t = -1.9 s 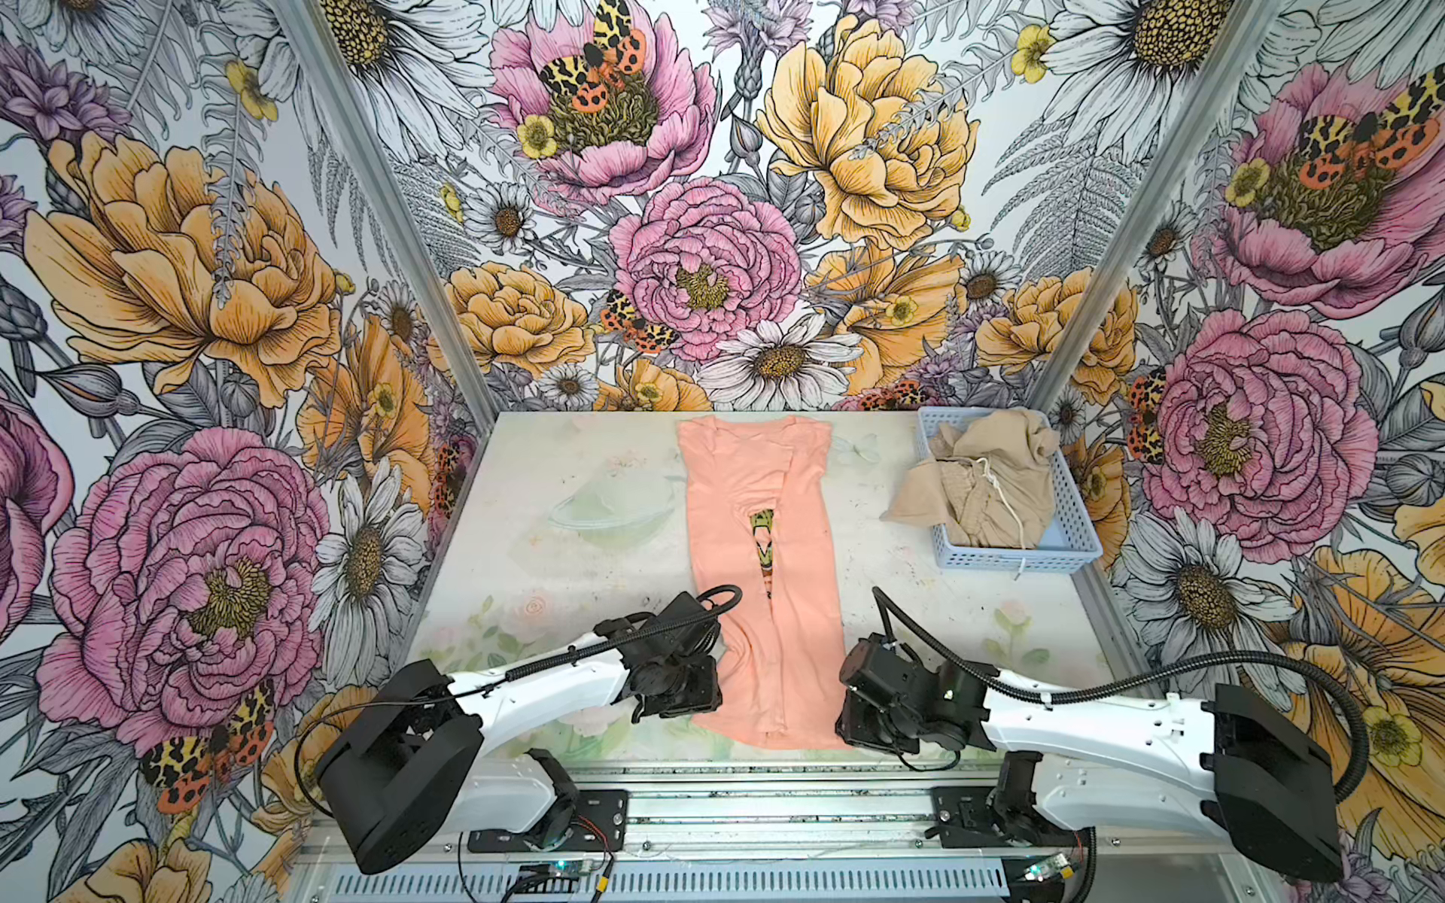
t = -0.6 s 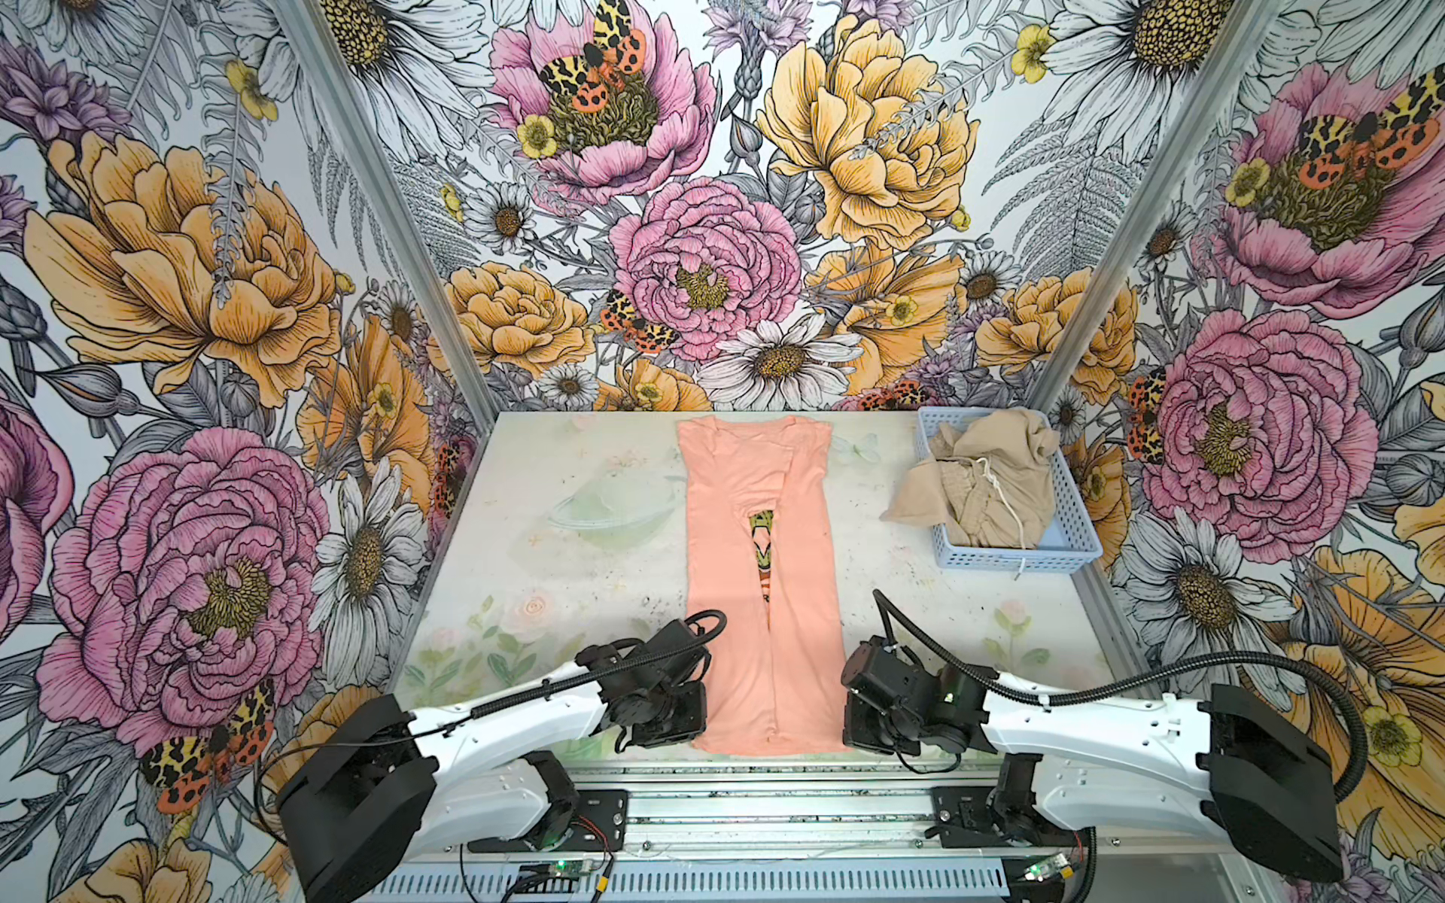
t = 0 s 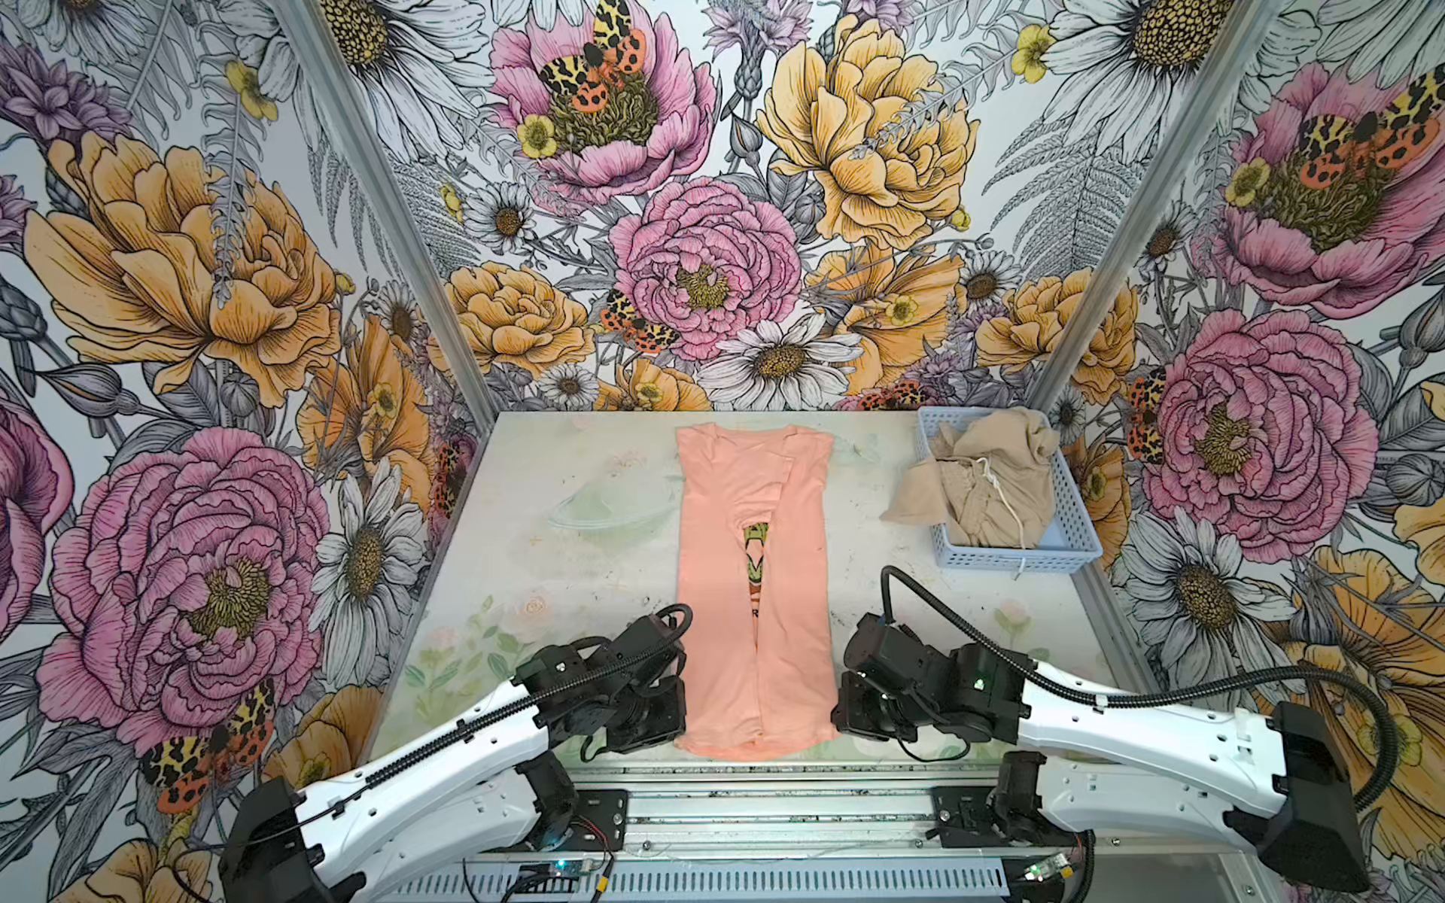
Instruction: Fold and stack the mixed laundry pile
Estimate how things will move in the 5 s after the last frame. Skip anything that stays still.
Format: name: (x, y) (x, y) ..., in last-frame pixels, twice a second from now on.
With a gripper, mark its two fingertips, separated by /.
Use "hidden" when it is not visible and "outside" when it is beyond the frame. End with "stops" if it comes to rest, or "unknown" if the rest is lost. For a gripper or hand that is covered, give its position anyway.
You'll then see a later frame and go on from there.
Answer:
peach t-shirt: (754, 589) (754, 544) (752, 533) stops
left gripper: (680, 734)/(680, 727) (686, 643)/(686, 637) (684, 567)/(684, 560) (690, 545)/(690, 539) (693, 533)/(693, 526) (689, 531)/(675, 526) (713, 561)/(694, 558) (721, 554)/(702, 554) (707, 515)/(690, 515) (722, 514)/(704, 514) (731, 525)/(711, 525)
right gripper: (835, 725)/(835, 718) (833, 634)/(833, 628) (815, 558)/(815, 551) (816, 543)/(816, 537) (817, 537)/(817, 531) (815, 528)/(829, 531) (791, 559)/(808, 561) (778, 552)/(795, 556) (783, 519)/(799, 525) stops

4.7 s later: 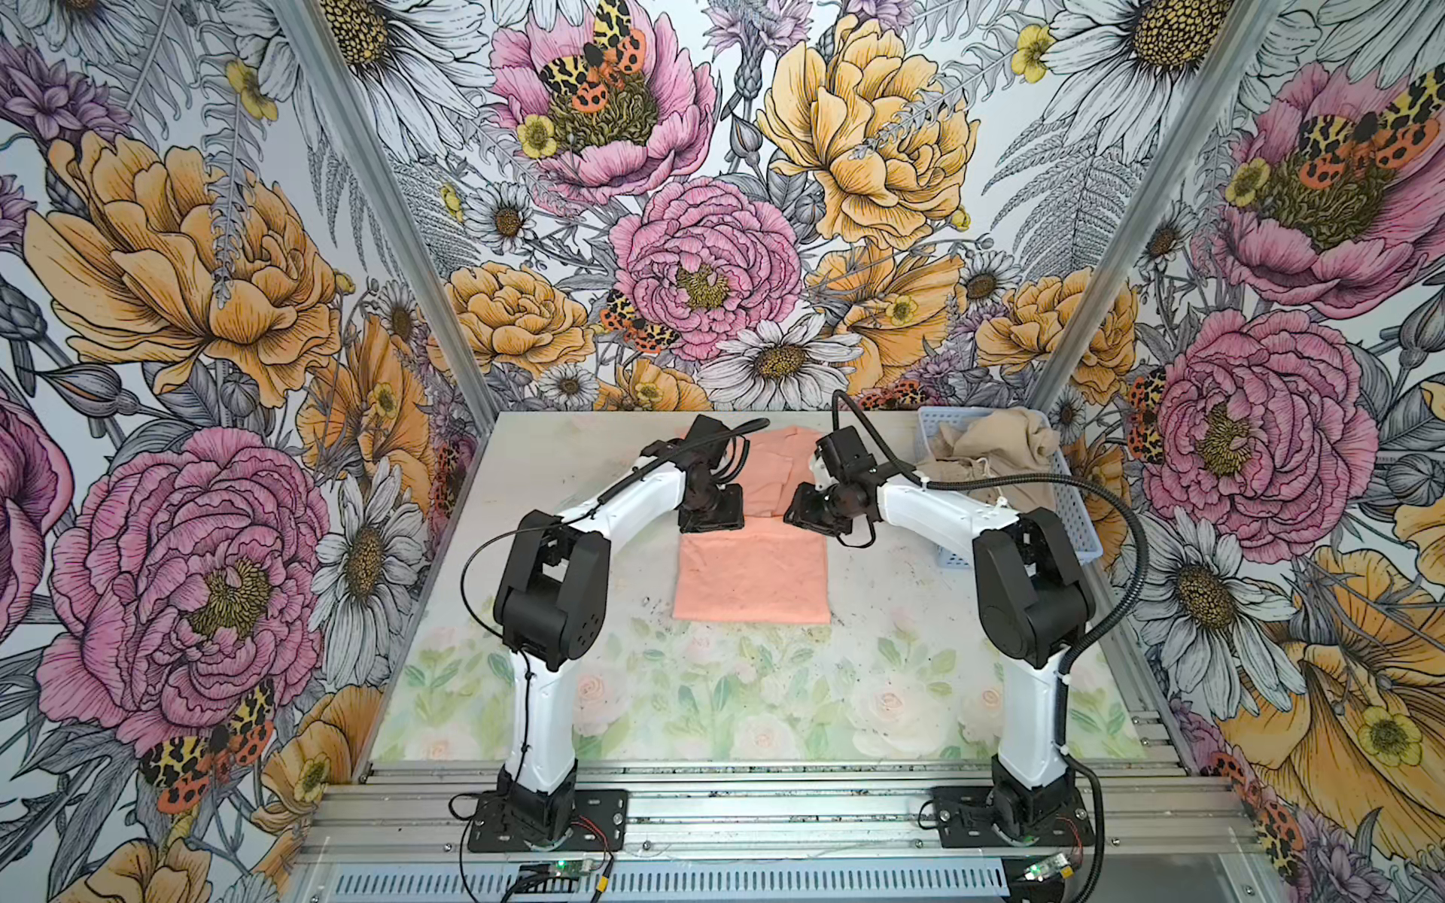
peach t-shirt: (752, 524) (752, 524) (752, 524) (752, 524) (752, 524) (753, 526) (757, 538) (761, 550) (766, 567) (772, 591) (773, 596)
left gripper: (738, 526)/(718, 526) (726, 525)/(707, 525) (711, 529)/(695, 526) (691, 563)/(684, 545) (682, 610)/(676, 594) (682, 616)/(680, 607) (684, 627)/(682, 619) (685, 637)/(685, 630) (687, 633)/(687, 626) (688, 607)/(688, 600) (692, 577)/(692, 570)
right gripper: (786, 519)/(802, 526) (779, 515)/(795, 521) (779, 517)/(794, 518) (803, 553)/(814, 536) (817, 614)/(825, 598) (819, 615)/(823, 606) (828, 618)/(830, 610) (837, 621)/(838, 614) (846, 617)/(846, 610) (856, 602)/(856, 595) (850, 577)/(850, 570)

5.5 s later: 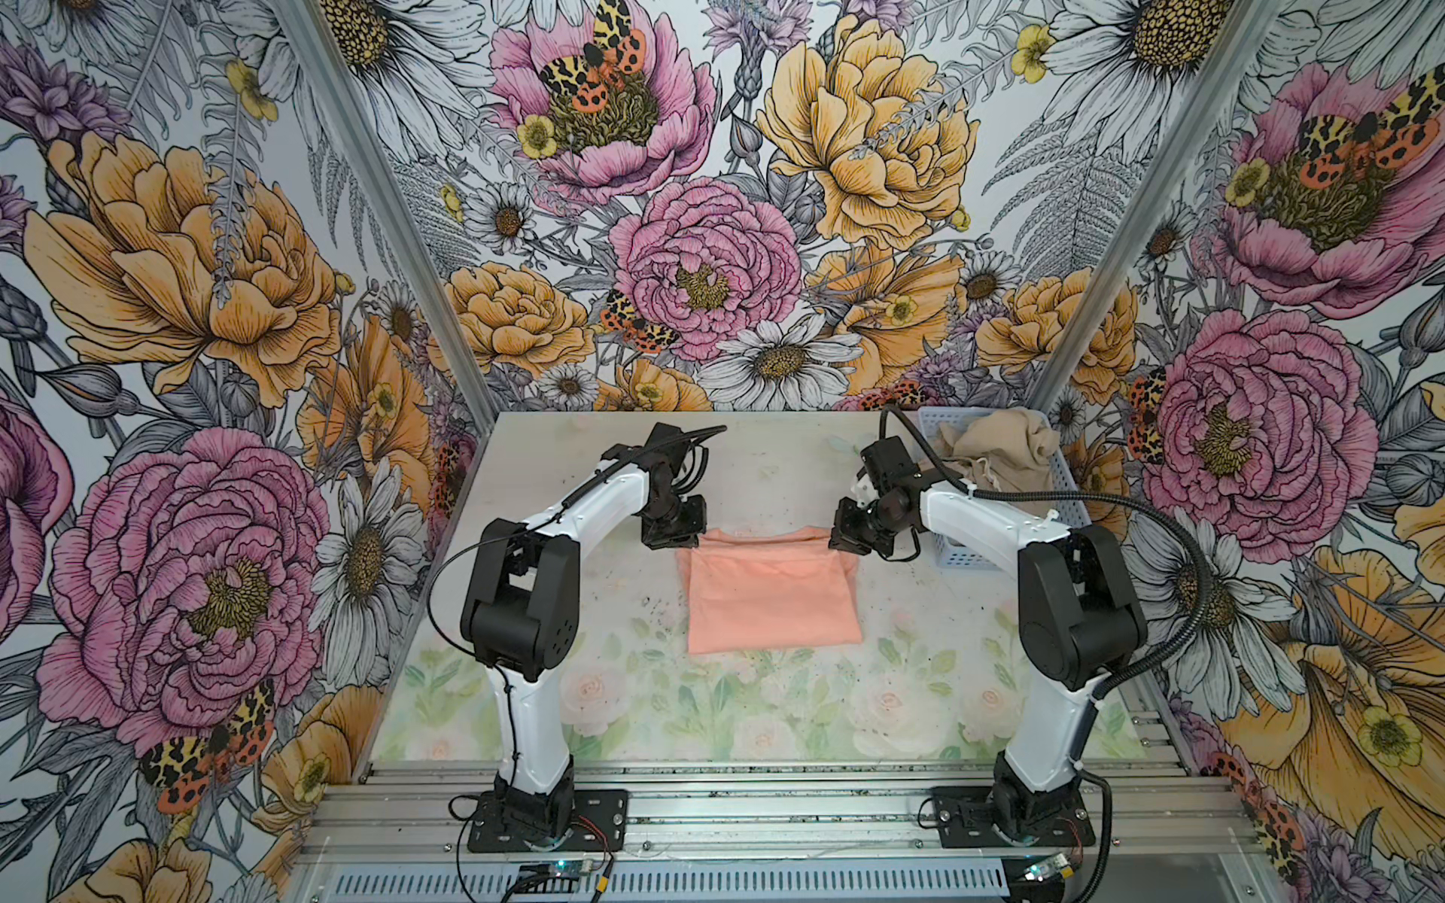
peach t-shirt: (770, 589) (770, 589) (770, 589) (772, 587) (772, 587) (749, 584) (680, 573) (603, 567) (544, 569) stops
left gripper: (698, 544)/(698, 537) (695, 528)/(677, 531) (725, 571)/(720, 549) (734, 587)/(731, 564) (808, 585)/(808, 564) (793, 599)/(795, 579) (714, 579)/(716, 561) (630, 573)/(632, 555) (567, 578)/(567, 560) (582, 571)/(585, 549) (663, 568)/(665, 536)
right gripper: (833, 544)/(833, 537) (831, 531)/(847, 535) (817, 564)/(829, 546) (835, 594)/(844, 571) (858, 600)/(867, 576) (863, 600)/(872, 574) (864, 591)/(875, 564) (856, 573)/(869, 549) (847, 560)/(860, 535) (860, 553)/(876, 526) (938, 493)/(952, 468)

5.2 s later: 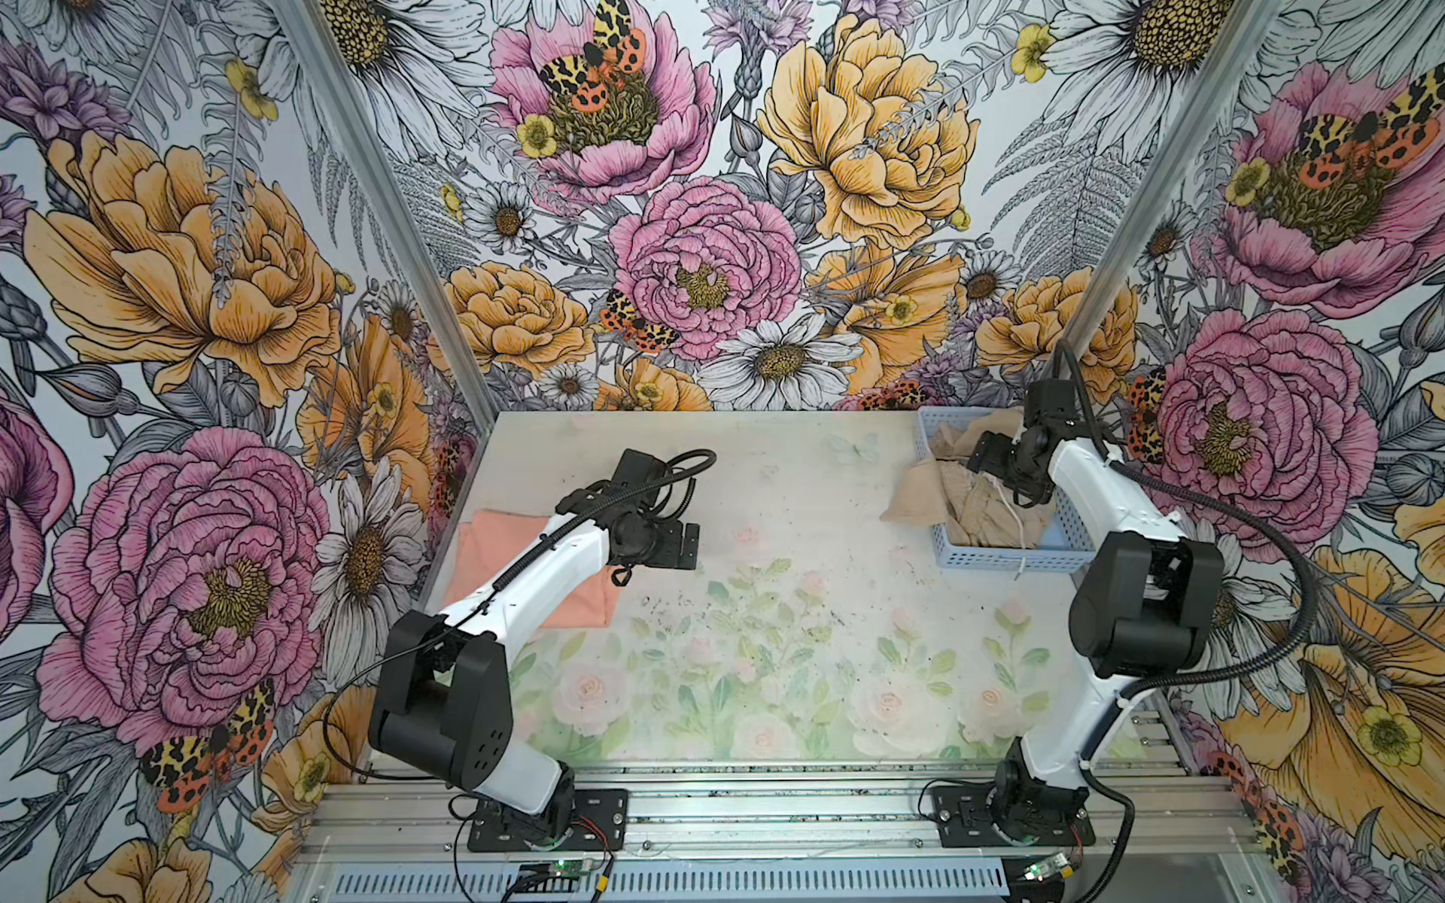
beige drawstring shorts: (982, 479) (983, 481) (991, 467) (1001, 436) (961, 454) (866, 564) (822, 616) stops
left gripper: (695, 567)/(698, 531) (709, 573)/(711, 535) (710, 569)/(713, 531) (710, 564)/(713, 525) (705, 557)/(706, 515) (681, 559)/(678, 517) (673, 608)/(666, 571) (706, 660)/(697, 631) (718, 637)/(708, 612) (708, 623)/(701, 605) (707, 607)/(702, 597)
right gripper: (969, 470)/(982, 445) (972, 482)/(978, 467) (1012, 426)/(1017, 414) (1052, 349)/(1055, 337) (996, 337)/(998, 324) (825, 466)/(832, 451) (778, 539)/(791, 520) (841, 531)/(857, 516) (850, 533)/(865, 517) (859, 534)/(873, 518) (867, 541)/(883, 525)

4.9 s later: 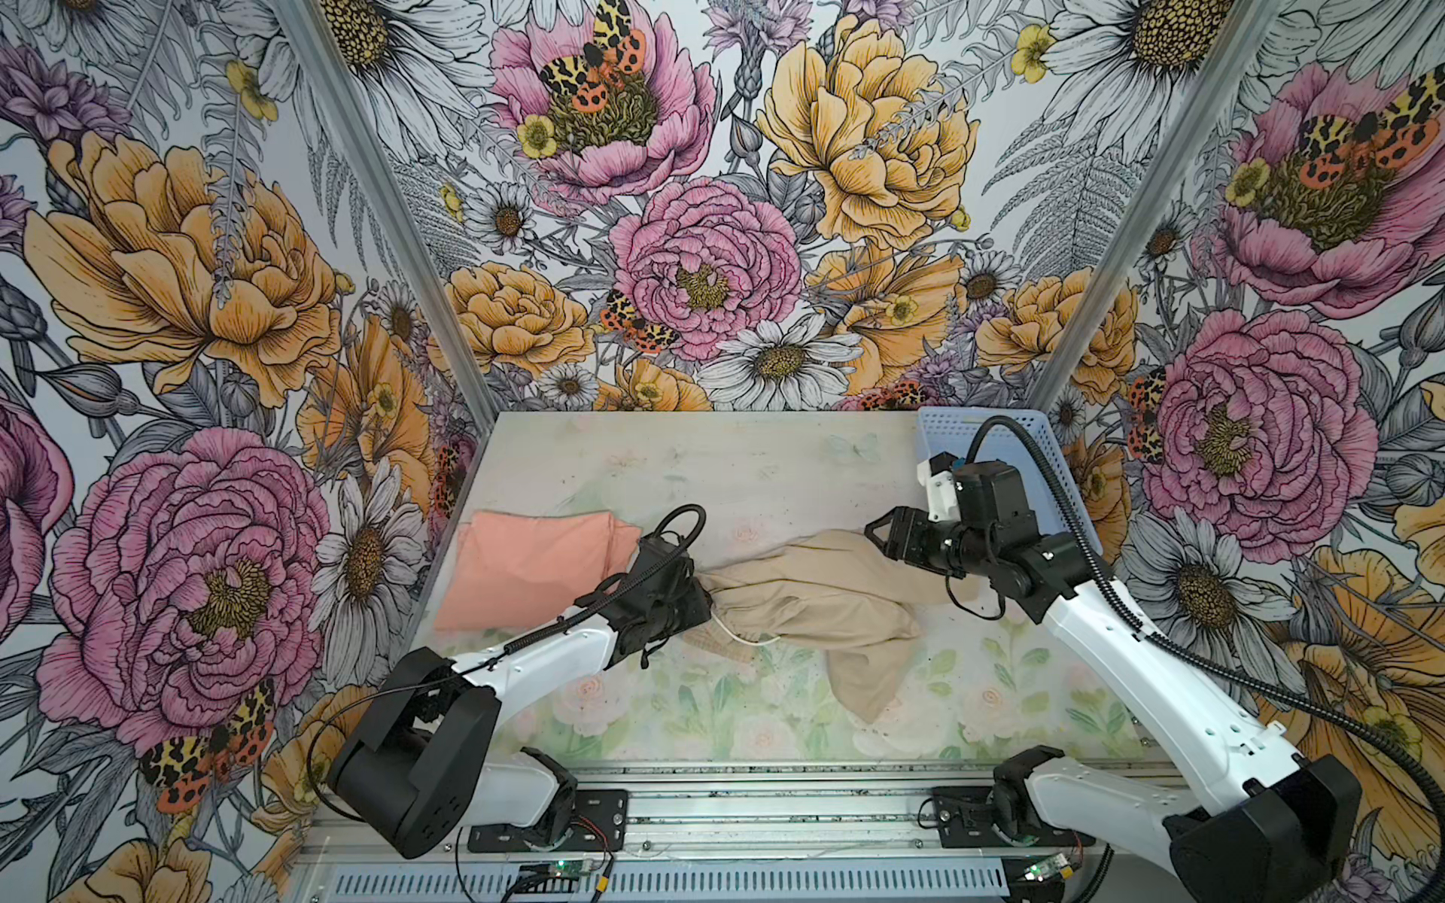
beige drawstring shorts: (822, 612) (821, 600) (820, 588) (799, 548) (820, 498) (819, 482) (803, 480) (788, 476) (813, 480) (818, 515) (774, 605)
left gripper: (707, 614)/(702, 605) (706, 577)/(701, 567) (705, 540)/(700, 529) (752, 438)/(750, 427) (812, 372)/(810, 361) (817, 355)/(815, 344) (806, 352)/(804, 342) (789, 349)/(787, 339) (752, 378)/(749, 368) (709, 444)/(707, 435) (657, 562)/(655, 553)
right gripper: (865, 535)/(881, 519) (879, 567)/(894, 550) (893, 599)/(908, 581) (889, 605)/(903, 591) (865, 626)/(869, 610) (851, 612)/(846, 591) (838, 591)/(833, 573) (835, 570)/(833, 559) (907, 562)/(906, 552) (936, 568)/(936, 555) (867, 594)/(867, 576)

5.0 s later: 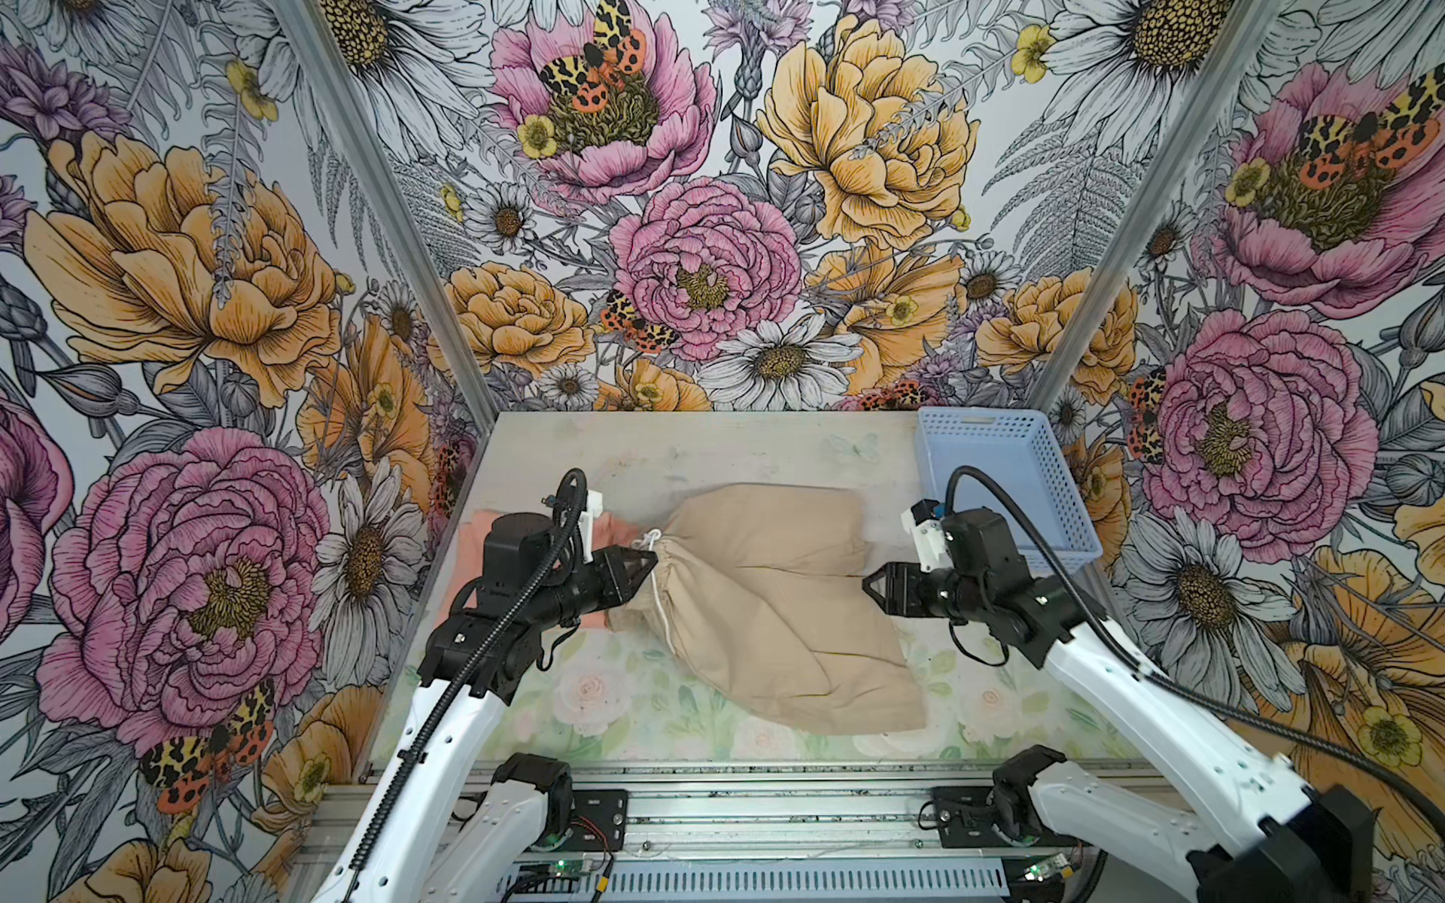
left gripper: (657, 562)/(655, 553) (637, 578)/(632, 569) (633, 596)/(624, 582) (628, 607)/(619, 589) (628, 608)/(619, 590) (628, 609)/(619, 591) (630, 596)/(621, 578) (615, 573)/(603, 551) stops
right gripper: (867, 594)/(867, 576) (840, 587)/(849, 567) (862, 624)/(869, 603) (892, 640)/(899, 618) (907, 658)/(914, 639) (956, 672)/(961, 650) (944, 628)/(951, 596) (876, 510)/(889, 487) (858, 470)/(873, 451) stops

